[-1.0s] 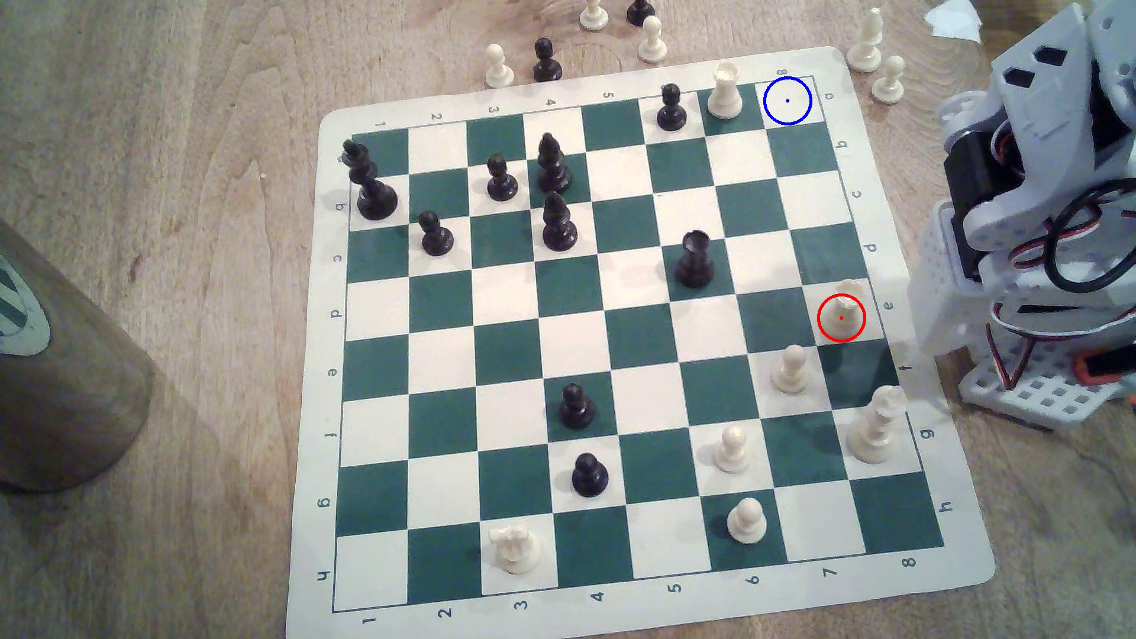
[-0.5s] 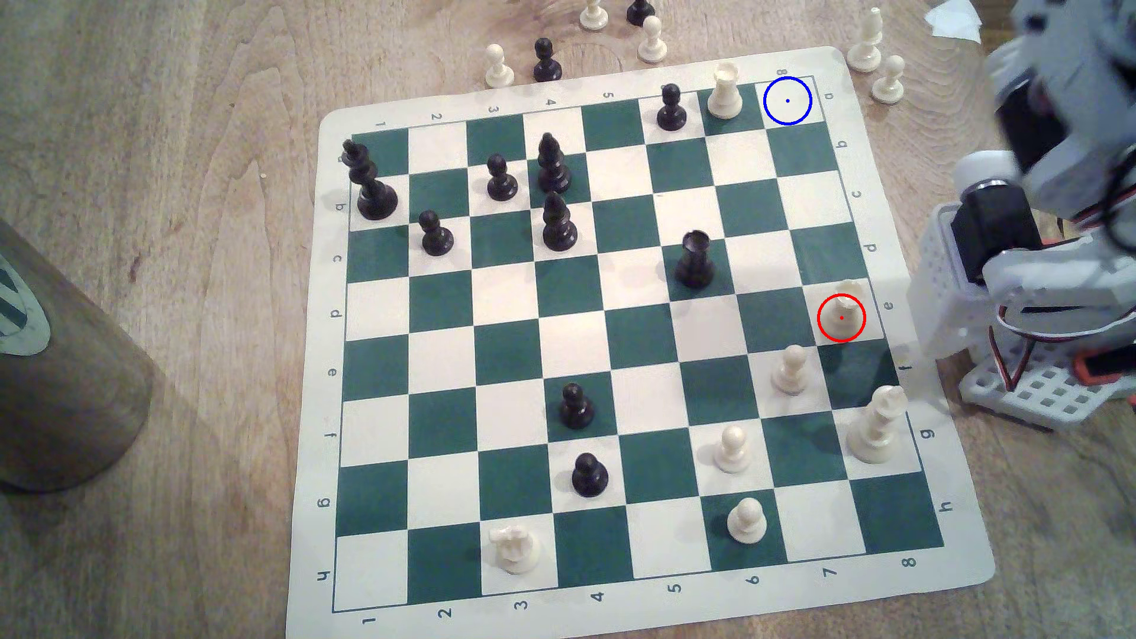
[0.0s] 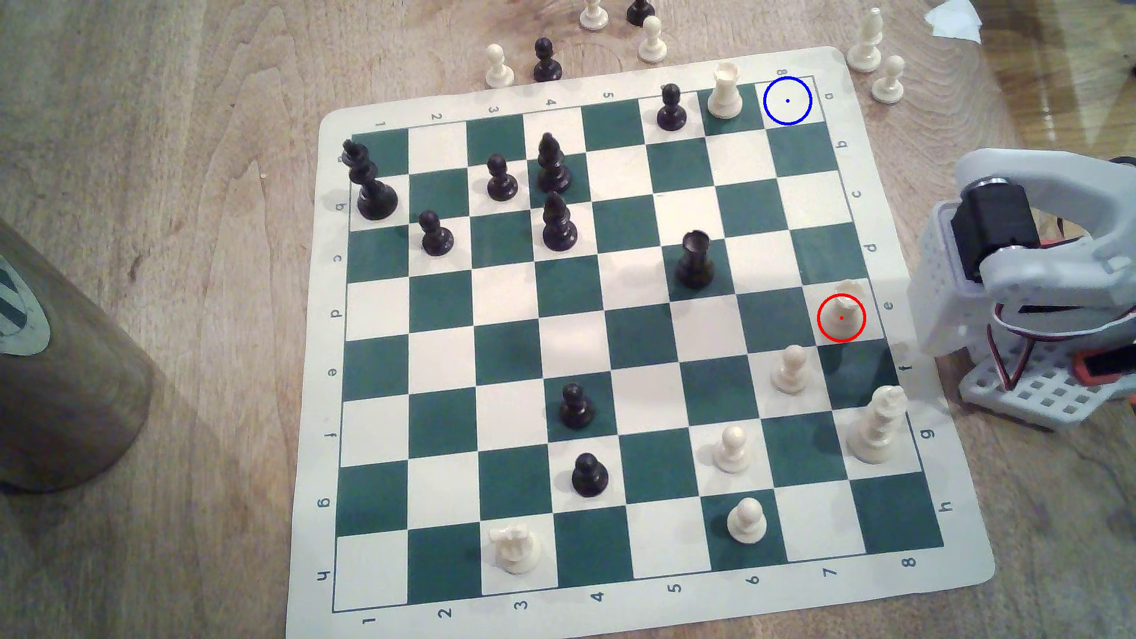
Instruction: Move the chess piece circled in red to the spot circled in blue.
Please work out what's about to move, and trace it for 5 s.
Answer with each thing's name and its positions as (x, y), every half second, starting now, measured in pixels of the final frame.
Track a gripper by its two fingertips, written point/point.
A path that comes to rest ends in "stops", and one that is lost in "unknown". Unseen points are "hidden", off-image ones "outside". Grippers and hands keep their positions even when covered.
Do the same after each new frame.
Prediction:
white rook: (845, 311) (845, 311) (845, 311) (845, 311) (845, 311) (845, 311) (845, 311) (845, 309) (842, 303) (830, 284) (787, 159)
gripper: outside outside (831, 202)/(830, 188) (852, 271)/(852, 241) (854, 297)/(854, 266) (858, 312)/(857, 281) (860, 316)/(860, 284) (843, 318)/(844, 286) (837, 316)/(837, 306) (826, 308)/(826, 298) (778, 162)/(781, 153)

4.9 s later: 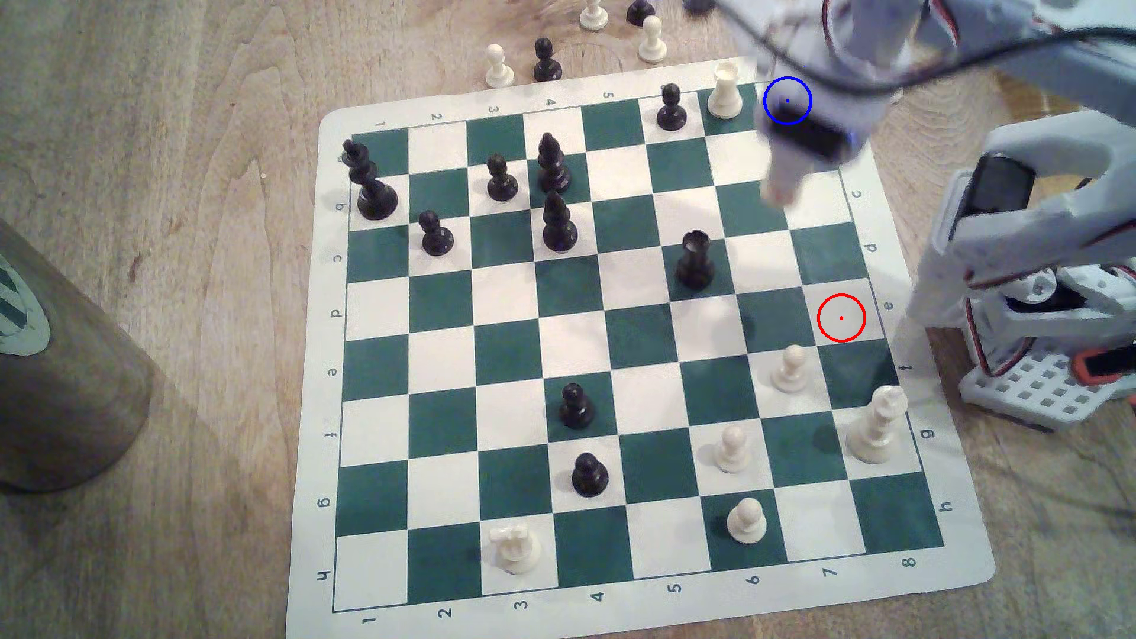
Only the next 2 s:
white rook: (785, 179) (798, 79) (801, 48) (796, 64) (790, 79)
gripper: (776, 199)/(779, 189) (799, 55)/(805, 48) (777, 60)/(784, 54) (763, 87)/(769, 81) (766, 85)/(773, 78)

